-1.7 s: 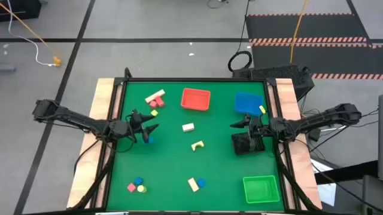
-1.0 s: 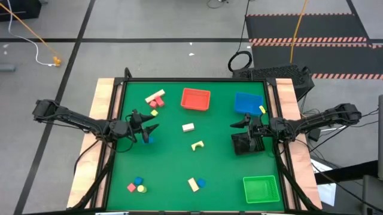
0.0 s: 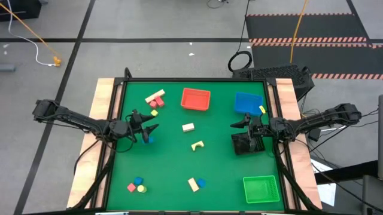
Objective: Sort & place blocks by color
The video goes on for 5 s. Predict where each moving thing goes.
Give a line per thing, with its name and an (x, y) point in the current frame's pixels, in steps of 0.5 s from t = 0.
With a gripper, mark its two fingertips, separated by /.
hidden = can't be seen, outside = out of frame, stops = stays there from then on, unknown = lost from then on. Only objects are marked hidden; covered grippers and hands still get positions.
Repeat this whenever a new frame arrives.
robot's left gripper: (155, 117)/(159, 125) (155, 117)/(159, 125) (155, 117)/(159, 125) (156, 117)/(159, 124) (156, 112)/(159, 119) (157, 109)/(159, 116) (159, 111)/(163, 118) (158, 115)/(162, 121) stops
robot's right gripper: (231, 137)/(230, 128) (231, 137)/(230, 128) (231, 135)/(230, 127) (231, 132)/(231, 125) (232, 127)/(232, 120) (224, 124)/(225, 115) (208, 130)/(211, 121) (199, 146)/(199, 136) (196, 149)/(196, 140) (198, 146)/(198, 141) (198, 144)/(198, 140)

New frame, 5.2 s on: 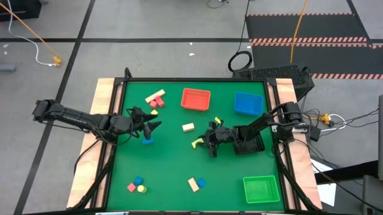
yellow arch block: (197, 142) (209, 119) (239, 100) hidden (252, 106) (252, 106) (252, 106) (252, 106) (252, 106) (252, 106) hidden
short plain wooden block: (188, 127) (188, 127) (188, 127) (188, 127) (188, 127) (188, 127) (188, 127) (191, 118) (195, 106) (198, 97) (199, 101)
robot's right gripper: (198, 142)/(198, 138) (207, 121)/(208, 117) (241, 102)/(245, 100) (244, 102)/(250, 99) (212, 112)/(216, 106) (192, 130)/(193, 121) (187, 129)/(188, 120) (189, 130)/(190, 124) (188, 123)/(189, 119) (199, 100)/(202, 97) (199, 100)/(202, 97)

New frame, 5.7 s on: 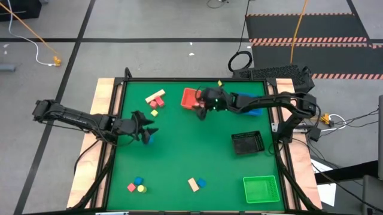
blue block: (148, 141) (148, 140) (149, 139) (158, 138) (174, 137) (186, 136) (190, 133) (199, 129) hidden hidden hidden
robot's left gripper: (154, 124)/(158, 131) (144, 138)/(147, 145) (144, 138)/(148, 144) (162, 138)/(164, 143) (175, 134)/(176, 139) (186, 133)/(188, 138) (186, 132)/(188, 137) (184, 130)/(189, 140) (181, 122)/(186, 128) (169, 108)/(174, 112) (147, 108)/(152, 111)
robot's right gripper: (191, 108)/(195, 101) (188, 130)/(190, 120) (189, 132)/(191, 123) (190, 136)/(194, 129) (184, 136)/(188, 133) (185, 140)/(189, 136) (186, 135)/(187, 134) (204, 129)/(205, 128) (238, 140)/(239, 139) (249, 146)/(251, 145) (246, 149)/(252, 144)

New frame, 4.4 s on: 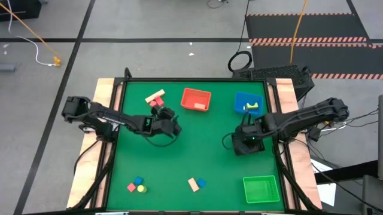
small yellow block: hidden hidden hidden hidden hidden hidden (184, 127) (186, 130) (188, 129) (192, 124) (196, 119)
robot's left gripper: (173, 111)/(178, 115) (149, 108)/(154, 110) (152, 110)/(158, 113) (151, 110)/(158, 114) (152, 113)/(156, 115) (166, 114)/(169, 117) (184, 124)/(186, 129) (189, 127)/(189, 133) (190, 126)/(191, 132) (192, 122)/(193, 128) (192, 120)/(195, 132)
robot's right gripper: (247, 146)/(249, 145) (247, 149)/(252, 144) (243, 150)/(248, 144) (241, 150)/(246, 144) (240, 150)/(245, 144) (226, 156)/(230, 151) (210, 143)/(211, 136) (196, 134)/(199, 132) (188, 129)/(190, 127) (187, 127)/(189, 126) (191, 123)/(192, 123)

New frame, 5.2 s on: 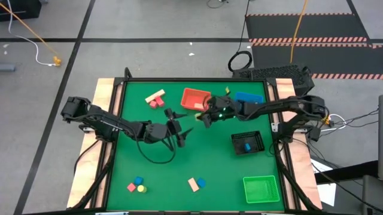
small yellow block: (198, 116) (224, 101) hidden hidden hidden hidden hidden hidden hidden (247, 101) (247, 101)
red cube: (153, 105) (153, 105) hidden hidden hidden hidden hidden hidden (169, 112) (183, 124) (182, 126)
robot's left gripper: (188, 114)/(193, 127) (178, 105)/(184, 112) (154, 98)/(161, 103) (145, 99)/(152, 103) (146, 100)/(153, 103) (151, 102)/(157, 106) (151, 105)/(157, 108) (152, 107)/(156, 109) (169, 112)/(171, 115) (181, 122)/(183, 127) (181, 124)/(183, 129)
robot's right gripper: (197, 117)/(198, 116) (231, 103)/(232, 102) (242, 101)/(244, 100) (242, 101)/(248, 99) (242, 102)/(249, 98) (242, 102)/(248, 98) (241, 101)/(248, 98) (237, 103)/(243, 100) (214, 106)/(217, 104) (199, 122)/(200, 122) (186, 128)/(188, 128)

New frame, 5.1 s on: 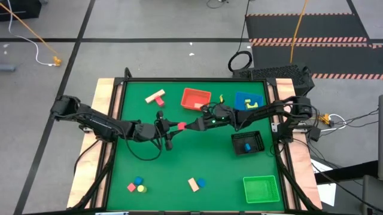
red cube: (182, 126) (181, 126) (184, 126) (198, 132) (223, 154) (244, 179) hidden hidden hidden hidden (257, 182)
red rectangular block: (159, 102) (159, 102) (159, 102) (159, 102) (159, 102) (159, 102) (159, 102) (159, 102) (160, 103) (166, 108) (171, 114)
robot's left gripper: (181, 125)/(182, 129) (180, 125)/(181, 130) (179, 123)/(182, 131) (176, 121)/(179, 128) (163, 104)/(168, 109) (159, 100)/(164, 104) (159, 102)/(164, 106) (158, 101)/(164, 104) (159, 102)/(164, 105) (161, 104)/(162, 104) (171, 115)/(172, 116)
robot's right gripper: (184, 127)/(186, 127) (178, 127)/(181, 127) (180, 127)/(181, 127) (196, 128)/(198, 127) (222, 156)/(225, 154) (244, 182)/(249, 181) (254, 187)/(259, 185) (252, 191)/(261, 188) (248, 190)/(256, 186) (240, 183)/(247, 178) (222, 152)/(228, 146)

